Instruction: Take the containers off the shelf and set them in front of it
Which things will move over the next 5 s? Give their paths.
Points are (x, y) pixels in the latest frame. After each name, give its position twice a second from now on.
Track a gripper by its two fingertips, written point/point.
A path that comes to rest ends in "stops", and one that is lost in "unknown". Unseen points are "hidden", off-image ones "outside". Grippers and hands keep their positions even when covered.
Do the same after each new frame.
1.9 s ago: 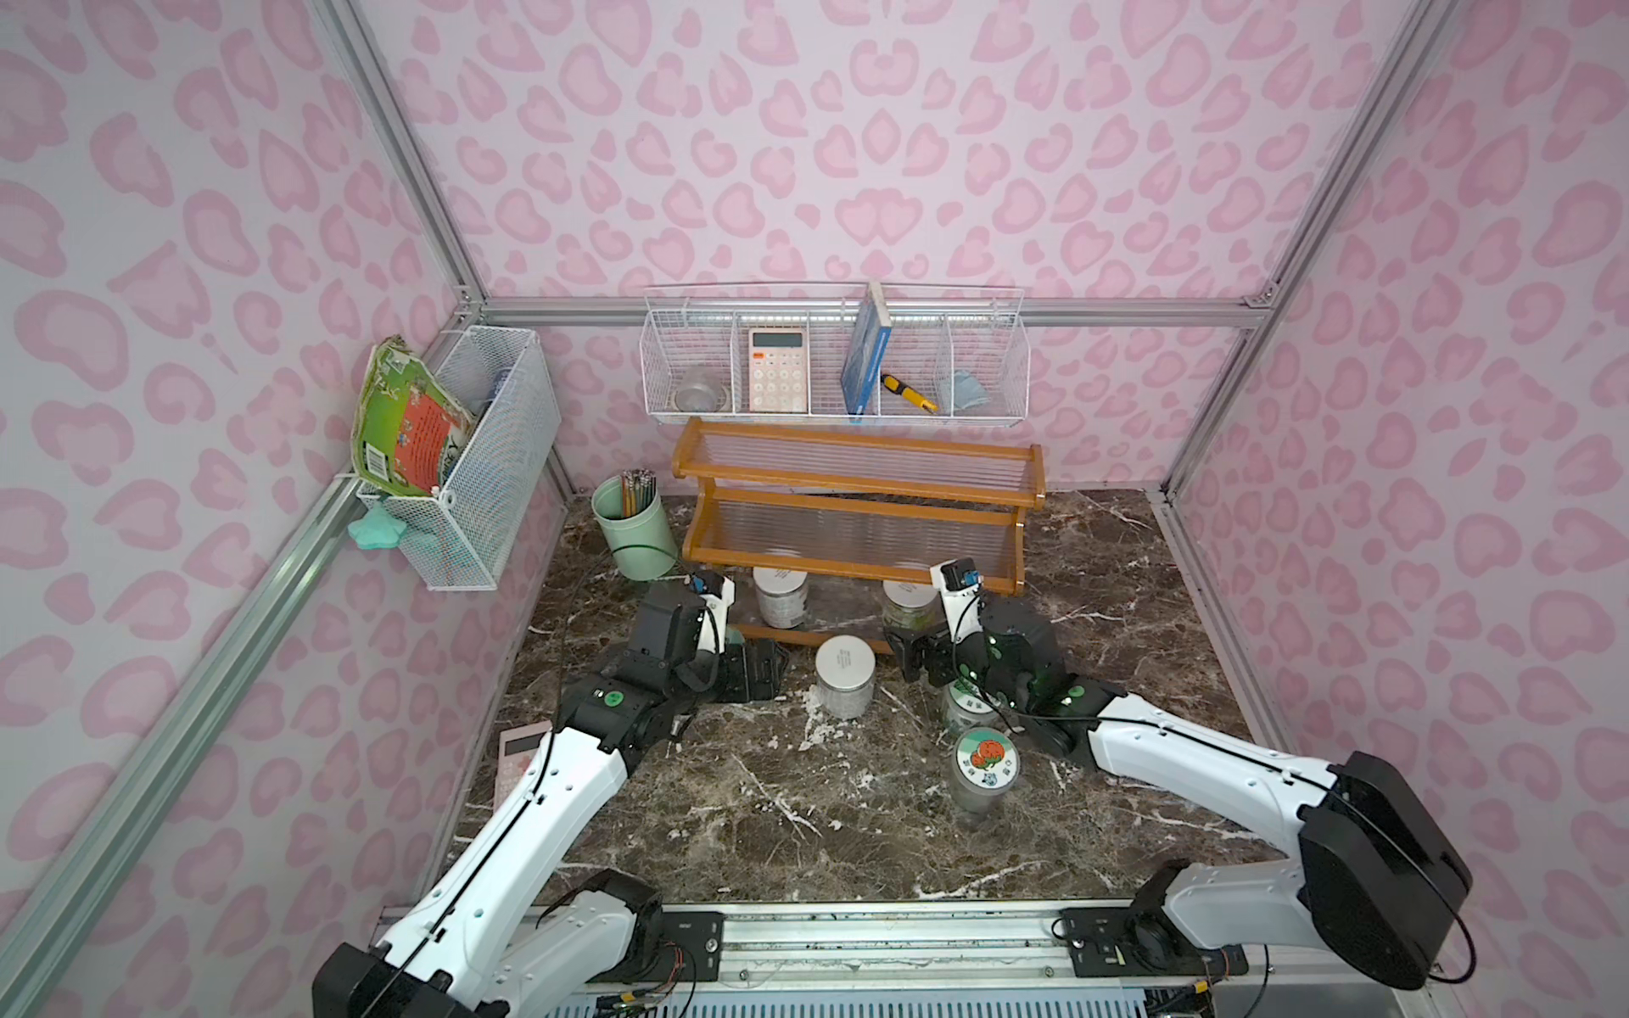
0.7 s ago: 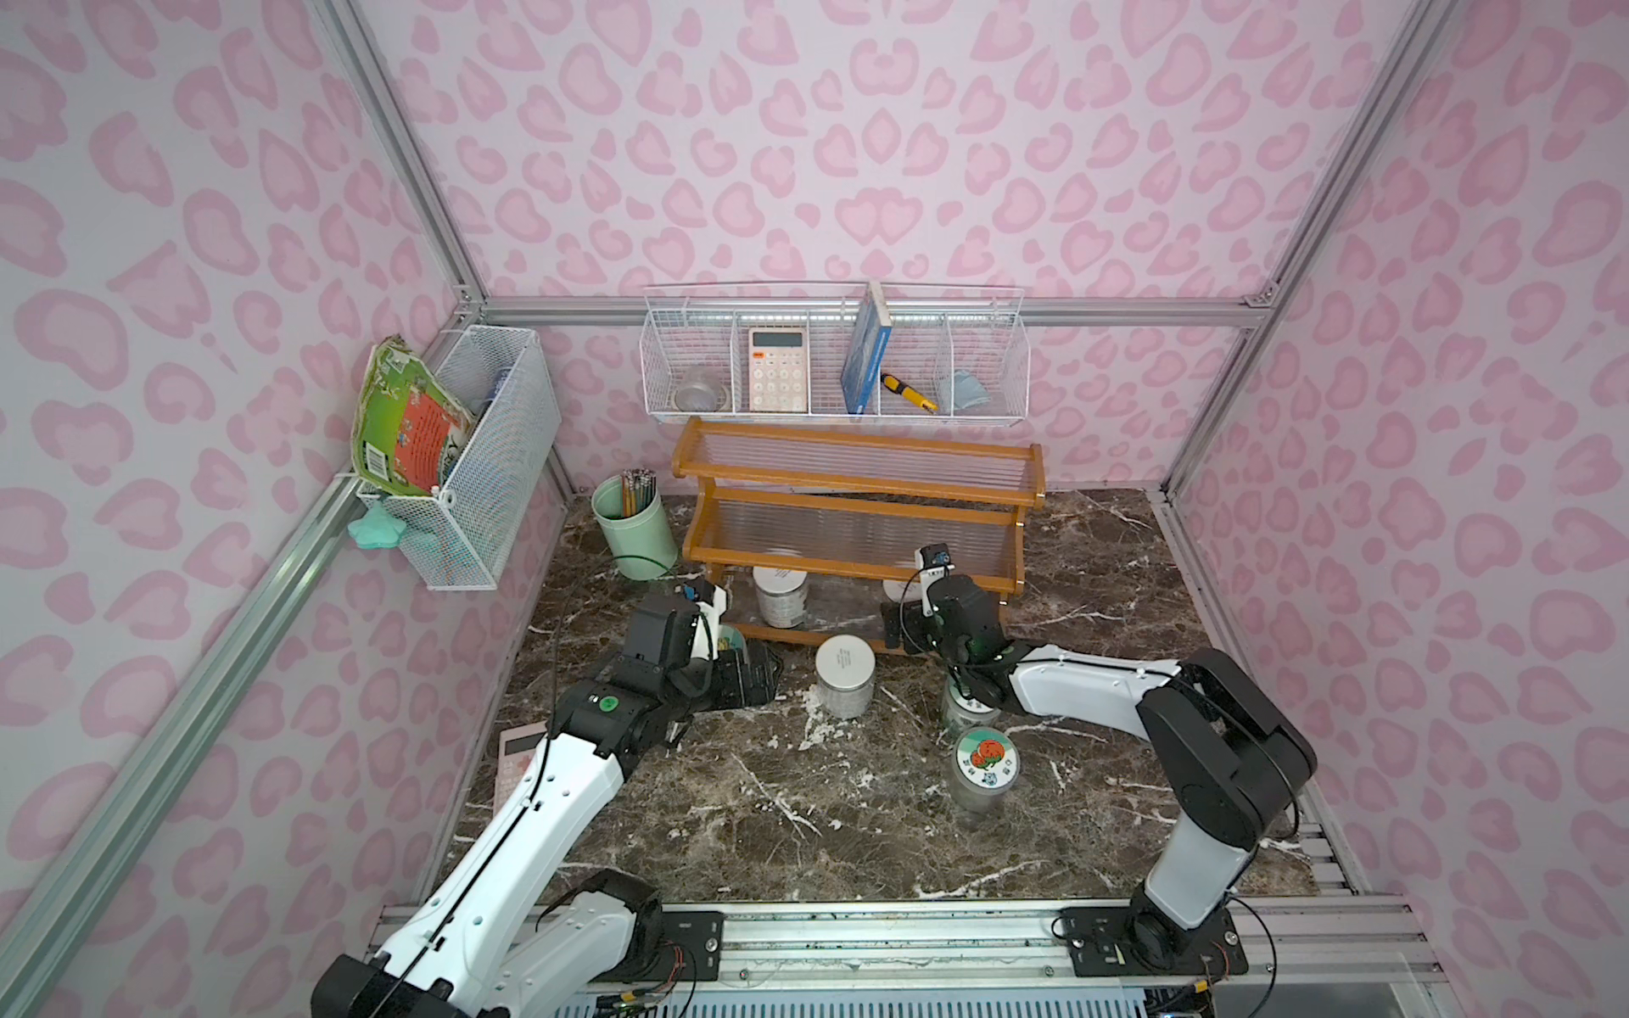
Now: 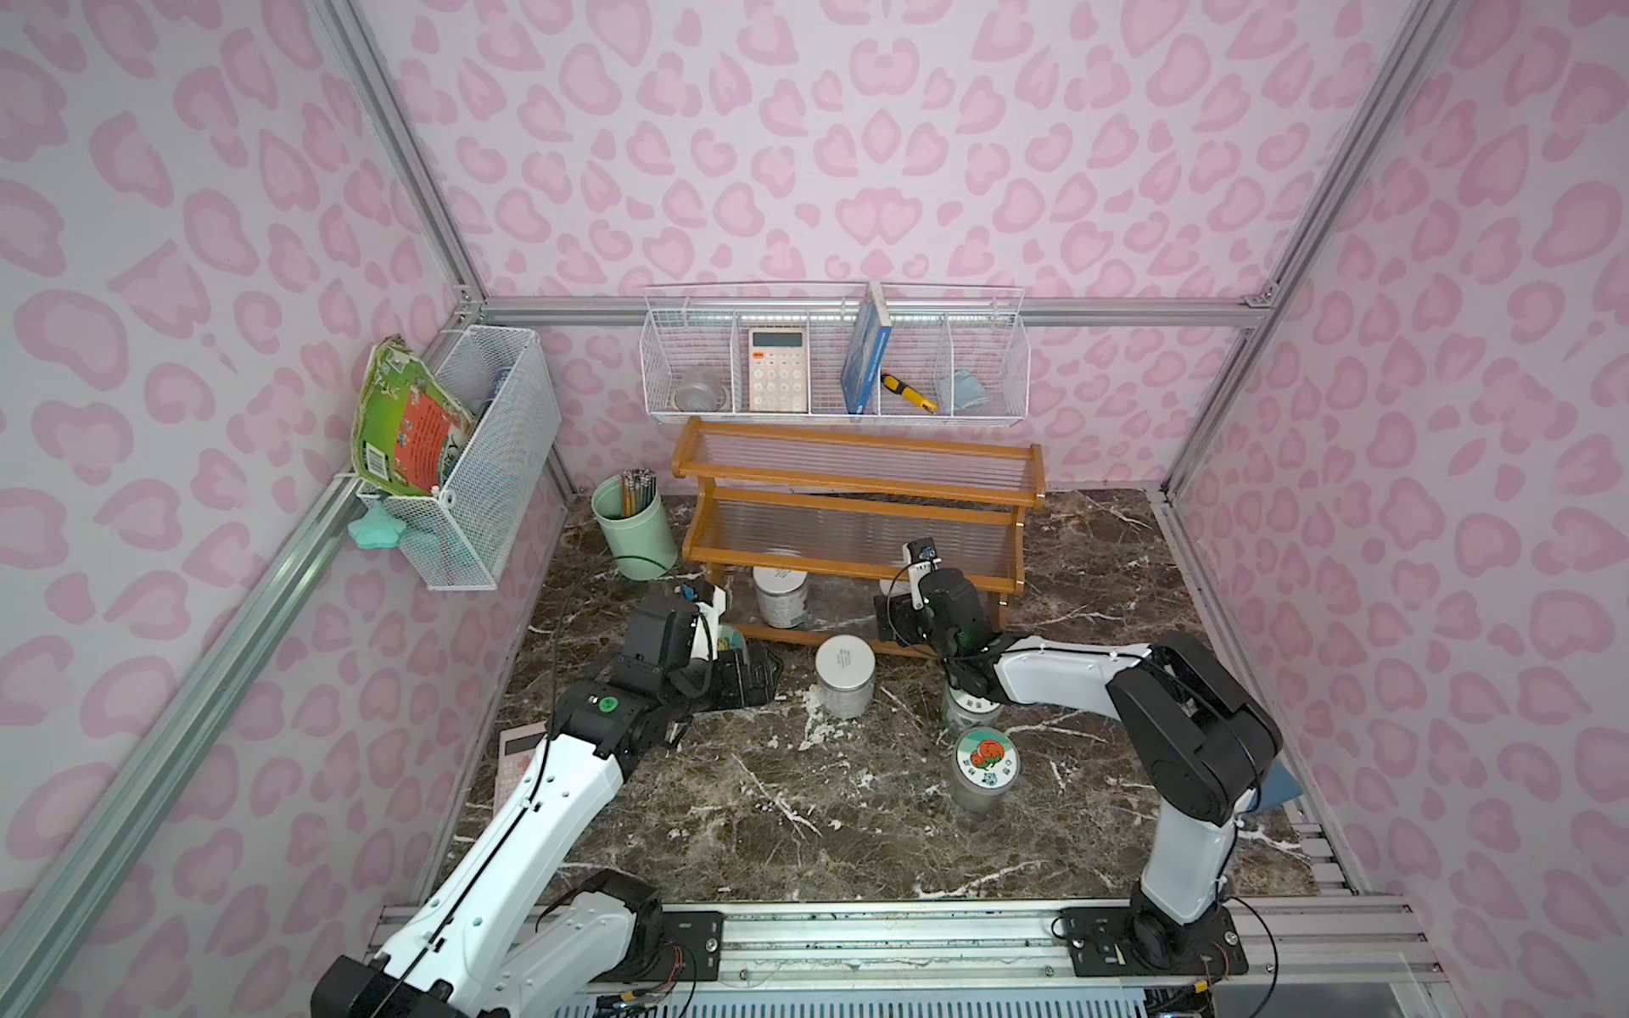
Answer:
clear container with white lid: (904, 603) (904, 603) (905, 607) (910, 613) (913, 633) (894, 694) (869, 754) (849, 755) stops
robot's right gripper: (876, 598)/(931, 585) (881, 597)/(926, 584) (883, 609)/(929, 595) (886, 625)/(934, 609) (885, 642)/(936, 620) (872, 711)/(920, 673) (850, 777)/(884, 725) (831, 776)/(860, 723) (828, 778)/(856, 725) (826, 781)/(859, 720) (826, 762)/(861, 700)

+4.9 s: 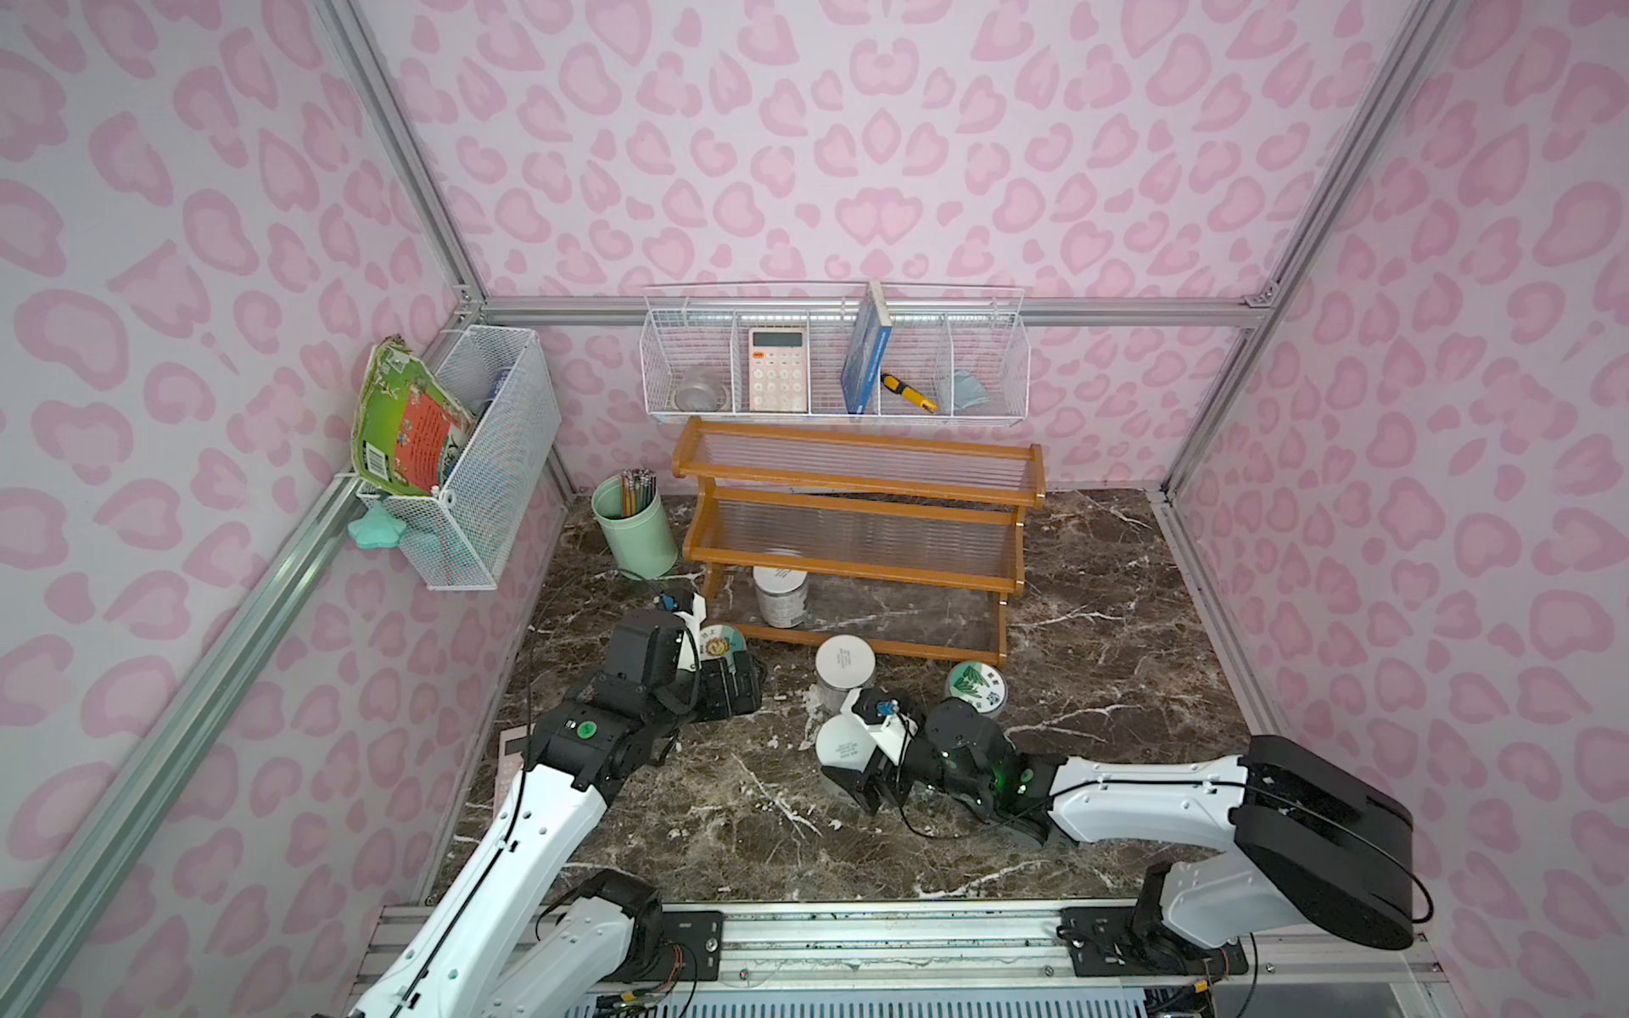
robot's left gripper: (701, 678)/(765, 669) (711, 659)/(777, 653) (737, 609)/(802, 618) (756, 588)/(817, 599) (750, 584)/(810, 592) (747, 581)/(807, 586) (752, 576)/(802, 580) (755, 584)/(806, 589) (756, 589)/(808, 595) (752, 604)/(806, 610) (761, 615)/(818, 623)
robot's right gripper: (824, 769)/(858, 706) (861, 716)/(907, 664) (918, 691)/(970, 649) (938, 684)/(991, 647) (950, 676)/(1004, 641) stops

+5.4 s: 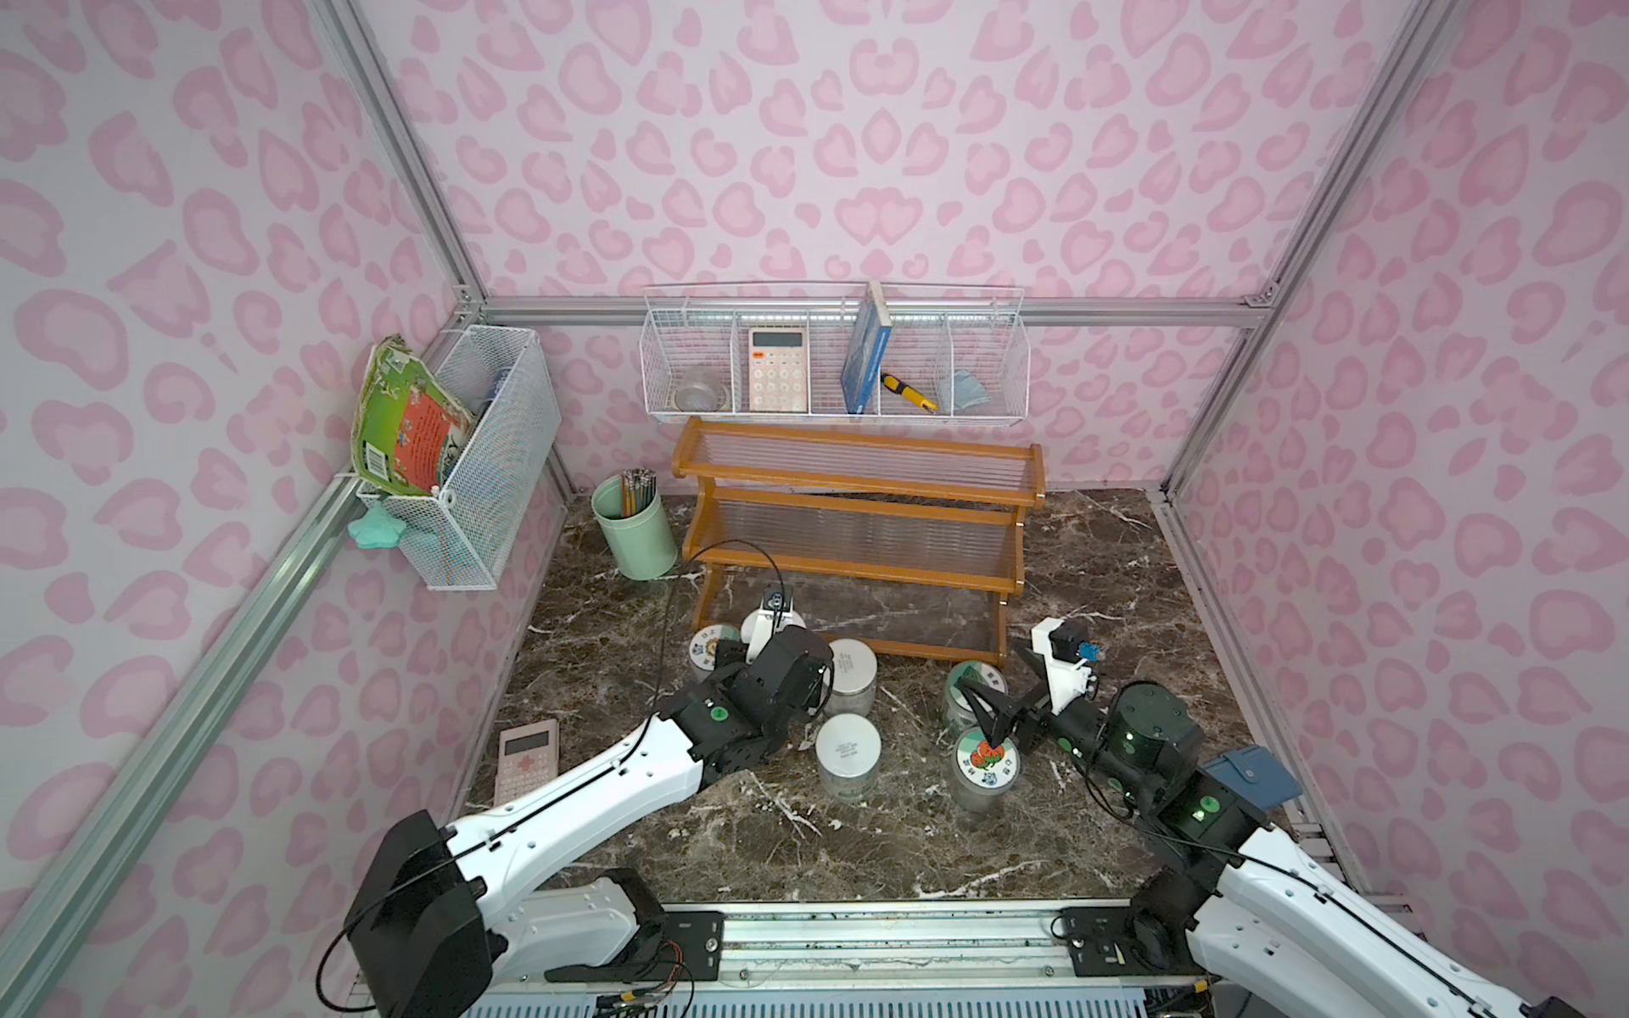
clear container with white lid: (771, 644) (731, 689) (707, 728) (715, 734) (718, 737) hidden hidden (718, 738) stops
robot's left gripper: (742, 644)/(803, 651) (698, 696)/(762, 693) (677, 737)/(739, 727) (688, 737)/(749, 728) (683, 736)/(753, 723) (678, 712)/(753, 699) (622, 640)/(703, 628) (594, 614)/(667, 601) (586, 634)/(647, 618) (614, 644)/(673, 629) (620, 639)/(680, 626)
robot's right gripper: (960, 680)/(1011, 643) (962, 681)/(1012, 642) (962, 684)/(1012, 647) (958, 687)/(1008, 651) (960, 687)/(1009, 650) (974, 668)/(1027, 636) (1031, 599)/(1093, 592) (1068, 596)/(1136, 600) (1078, 630)/(1146, 635) (1090, 637)/(1161, 645) (1096, 630)/(1168, 641)

